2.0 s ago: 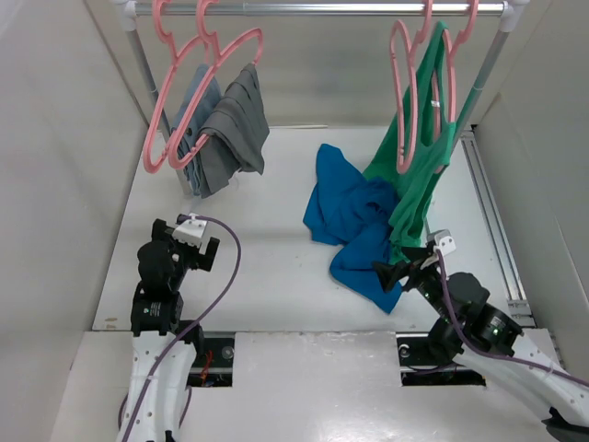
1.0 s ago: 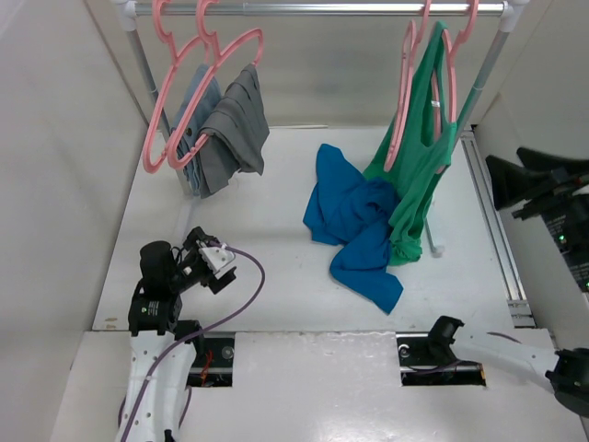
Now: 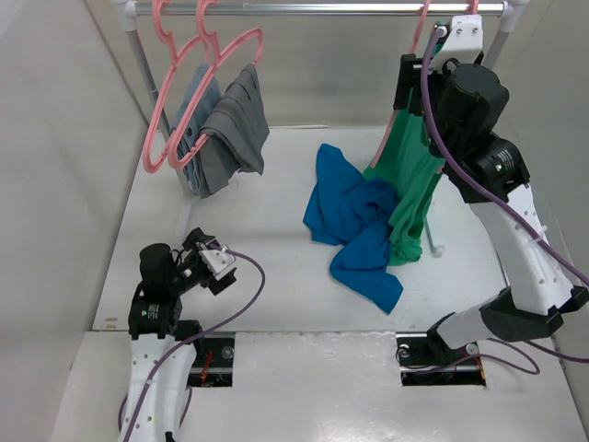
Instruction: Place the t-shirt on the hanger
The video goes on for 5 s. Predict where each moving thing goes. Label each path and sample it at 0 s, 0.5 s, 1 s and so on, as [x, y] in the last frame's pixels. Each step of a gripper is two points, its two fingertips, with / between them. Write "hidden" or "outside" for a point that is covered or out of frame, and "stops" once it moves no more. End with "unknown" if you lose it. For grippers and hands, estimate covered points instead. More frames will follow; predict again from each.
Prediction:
pink plastic hanger: [401, 85] [402, 81] [408, 80] [413, 73] [415, 72] [404, 72] [411, 69] [428, 65] [405, 73] [385, 74] [369, 84]
robot's right gripper: [406, 72]/[445, 71] [401, 72]/[433, 70] [387, 67]/[421, 65] [408, 83]/[416, 83] [414, 82]/[416, 81] [401, 84]/[403, 83] [410, 82]/[412, 81] [428, 72]/[431, 72] [405, 82]/[407, 81] [392, 92]/[394, 91] [379, 98]/[380, 97]

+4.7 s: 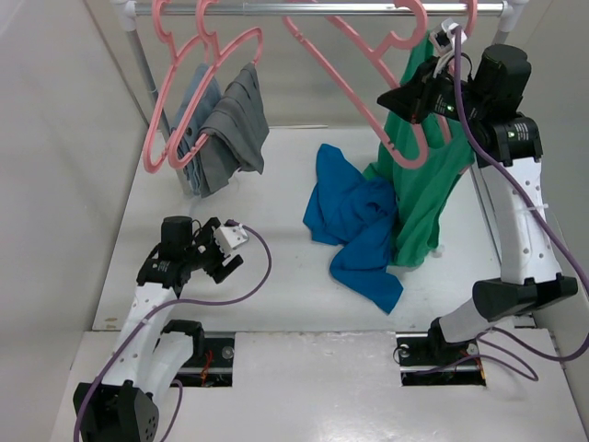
blue t-shirt: [354, 224] [354, 224] [354, 224] [354, 224] [354, 224] [332, 230] [314, 235] stops
pink plastic hanger: [370, 76] [369, 90] [368, 103] [369, 113] [377, 113] [374, 122] [364, 137] [356, 148] [365, 156] [383, 179] [389, 213]
robot's left gripper: [224, 242]/[236, 262] [227, 245]/[238, 261] [269, 251]/[278, 275] [330, 196]/[341, 218] [350, 216]/[351, 220] [285, 224]/[285, 224] [269, 229]/[270, 240] [287, 213]/[291, 221] [286, 219]/[286, 219] [296, 181]/[296, 181] [306, 177]/[306, 177]
robot's right gripper: [379, 96]/[381, 95] [382, 111]/[383, 110] [384, 133]/[386, 131] [383, 137]/[384, 135] [391, 134]/[393, 133] [393, 145]/[395, 144] [375, 164]/[377, 162] [372, 167]/[374, 165] [374, 166]/[375, 164] [390, 192]/[392, 190] [404, 230]/[405, 228]

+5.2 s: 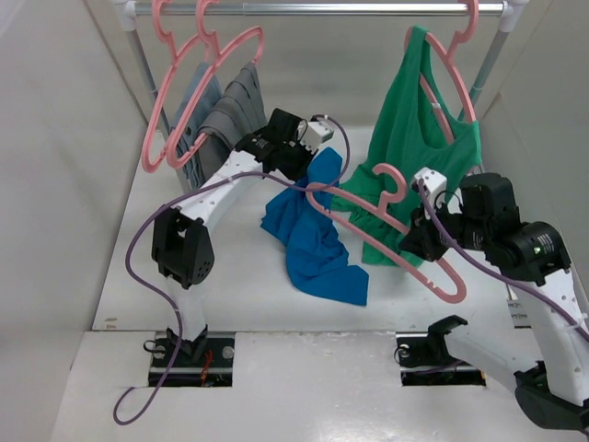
blue t-shirt: [312, 231] [312, 231] [312, 229] [313, 225] [312, 214] [316, 209] [317, 204] [316, 203] [314, 205] [310, 208] [309, 207]
pink plastic hanger: [387, 233] [371, 223] [359, 218] [342, 210] [336, 198] [342, 198] [341, 201] [339, 202] [334, 205] stops
robot's left gripper: [305, 174]/[305, 174] [302, 177]/[302, 177] [302, 175]/[302, 175] [311, 176]/[311, 176] [333, 198]/[333, 198] [329, 217]/[329, 221] [305, 201]/[309, 238] [298, 191]/[305, 207] [283, 183]/[303, 209] [280, 172]/[303, 197] [264, 171]/[290, 193]
robot's right gripper: [399, 243]/[400, 242] [380, 233]/[381, 232] [370, 231]/[371, 231] [348, 227]/[350, 226] [348, 212]/[350, 211] [363, 218]/[364, 217] [360, 219]/[362, 217] [358, 219]/[359, 218] [353, 222]/[355, 220] stops

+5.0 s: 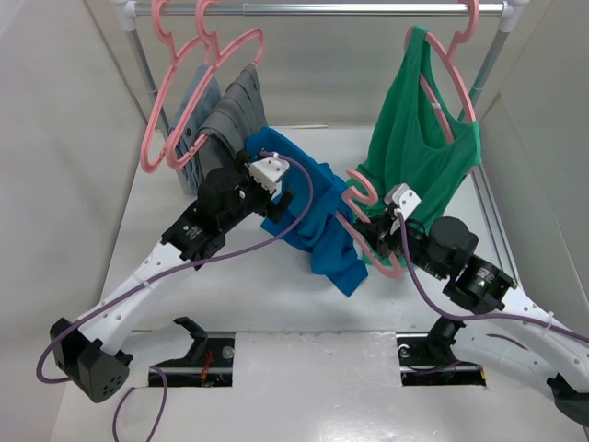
blue t-shirt: [309, 207] [309, 206] [312, 205] [320, 205] [321, 203] [316, 207] [315, 212] [314, 217] [303, 222] [292, 223] [288, 223]
pink plastic hanger: [333, 202] [331, 200] [338, 199] [355, 199] [353, 197] [342, 200] [338, 205] [336, 206] [313, 200] [287, 193] [281, 189]
robot's left gripper: [264, 171]/[290, 194] [286, 170]/[305, 189] [288, 191]/[288, 191] [280, 224]/[280, 224] [275, 214]/[282, 243] [290, 142]/[304, 189] [326, 174]/[323, 204] [319, 177]/[320, 189] [285, 199]/[292, 206] [259, 203]/[269, 207] [254, 200]/[264, 203]
robot's right gripper: [353, 222]/[355, 220] [351, 223]/[352, 221] [359, 216]/[360, 215] [374, 216]/[376, 214] [371, 212]/[373, 210] [358, 221]/[360, 219] [354, 224]/[355, 222] [358, 216]/[373, 199] [373, 190]/[408, 167] [315, 240]/[337, 211] [305, 264]/[325, 241]

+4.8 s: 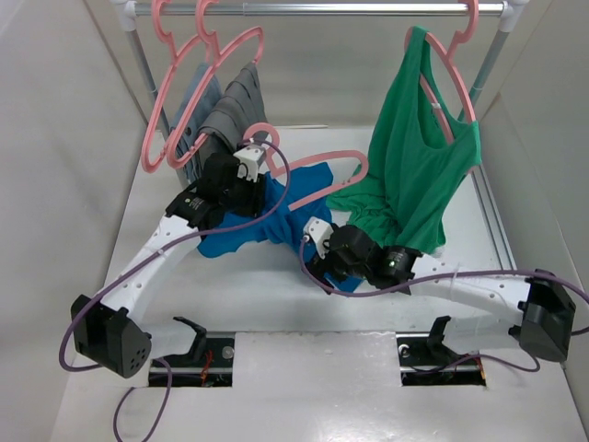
blue t-shirt: [288, 223] [287, 222] [290, 220] [295, 218] [301, 217] [305, 217] [309, 217] [309, 222] [306, 236] [304, 246] [307, 244]
pink plastic hanger: [282, 191] [281, 187] [278, 198] [271, 204] [262, 199] [257, 194] [264, 204] [272, 217] [280, 221] [285, 222] [287, 221]
robot's left gripper: [253, 200]/[262, 203] [254, 196]/[263, 199] [249, 210]/[256, 216] [240, 210]/[248, 218] [228, 199]/[237, 206] [218, 185]/[227, 192] [217, 192]/[225, 199] [242, 204]/[248, 213] [253, 207]/[259, 216] [254, 205]/[260, 214] [258, 200]/[263, 210]
robot's right gripper: [313, 276]/[330, 250] [310, 246]/[317, 239] [354, 203]/[354, 203] [356, 195]/[356, 195] [373, 199]/[373, 199] [377, 203]/[377, 203] [375, 203]/[375, 203] [350, 201]/[350, 200] [340, 202]/[355, 176] [292, 226]/[300, 197] [303, 222]/[308, 206]

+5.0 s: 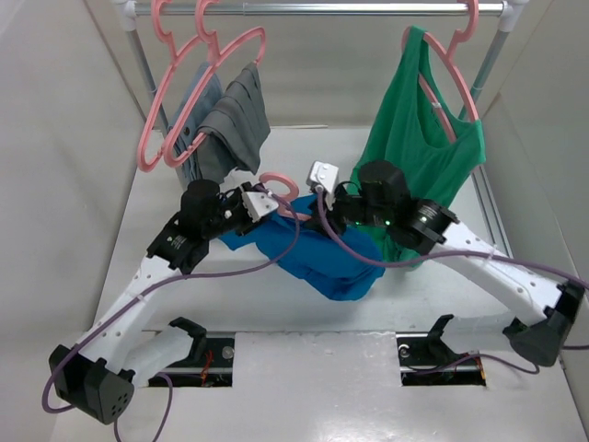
blue t-shirt: [307, 244] [308, 242] [298, 237] [294, 227] [301, 234] [304, 239] [307, 240] [307, 240] [306, 240] [313, 237] [339, 228]
pink plastic hanger: [288, 221] [283, 210] [279, 200] [275, 185] [282, 201] [284, 210] [286, 212] [286, 213] [285, 212] [301, 208] [333, 197]
robot's left gripper: [258, 200]/[263, 210] [247, 189]/[254, 198] [249, 194]/[255, 203] [242, 187]/[249, 194] [244, 188]/[251, 196] [254, 195]/[259, 205] [258, 192]/[263, 203] [256, 194]/[261, 204] [255, 194]/[260, 204] [256, 187]/[266, 208] [244, 176]/[265, 207]
robot's right gripper: [306, 221]/[311, 205] [365, 192]/[365, 192] [328, 206]/[328, 206] [314, 246]/[314, 246] [327, 241]/[340, 208] [299, 223]/[310, 193] [310, 216]/[311, 214] [313, 213]/[316, 205] [305, 211]/[307, 203] [314, 205]/[314, 203] [366, 200]/[367, 198]

